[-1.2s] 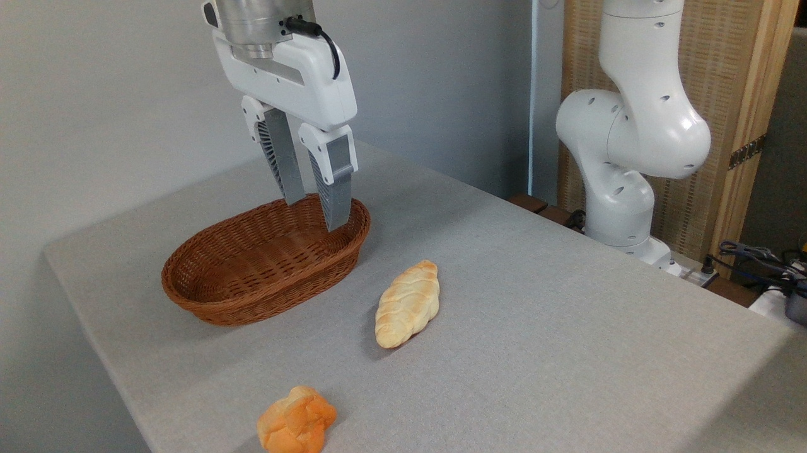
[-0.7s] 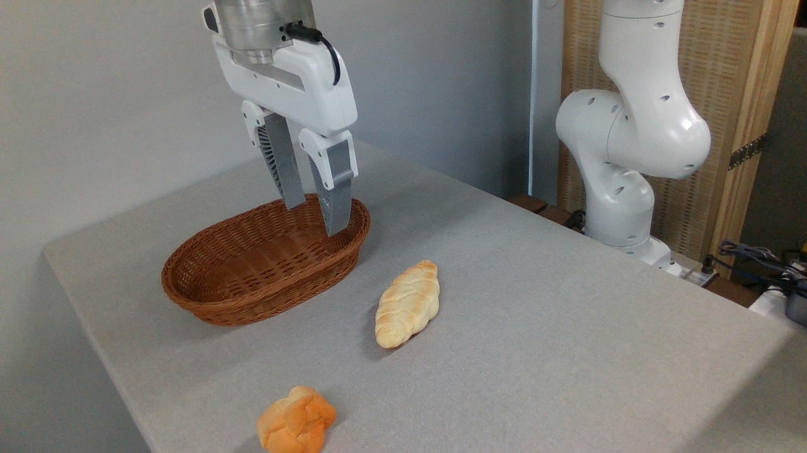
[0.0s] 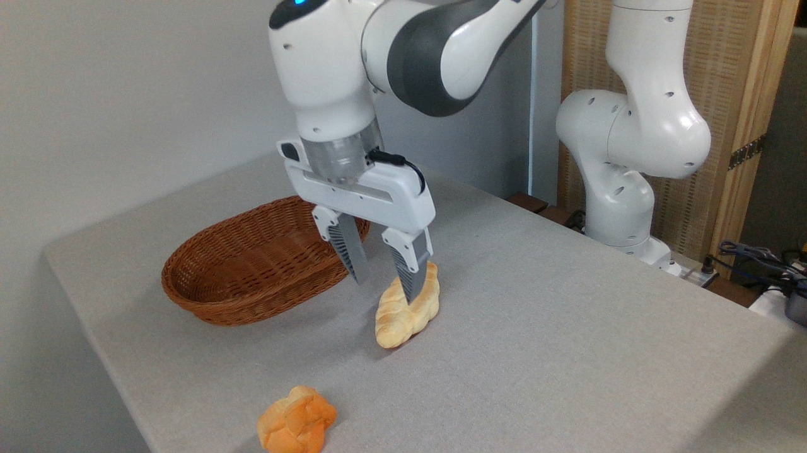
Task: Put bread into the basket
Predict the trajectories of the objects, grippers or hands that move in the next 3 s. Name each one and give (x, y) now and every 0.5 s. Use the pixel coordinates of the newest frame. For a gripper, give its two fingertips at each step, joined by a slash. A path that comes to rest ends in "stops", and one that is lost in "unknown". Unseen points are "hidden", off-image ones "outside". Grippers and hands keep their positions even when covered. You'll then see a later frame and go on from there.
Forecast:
long braided bread loaf: (409, 303) (396, 302) (384, 299) (385, 299) (380, 290) (329, 251) (236, 224)
robot gripper: (361, 283)/(410, 305) (373, 303)/(421, 327) (370, 305)/(410, 328) (374, 306)/(402, 322) (370, 297)/(392, 310) (317, 256)/(337, 270) (226, 228)/(241, 243)

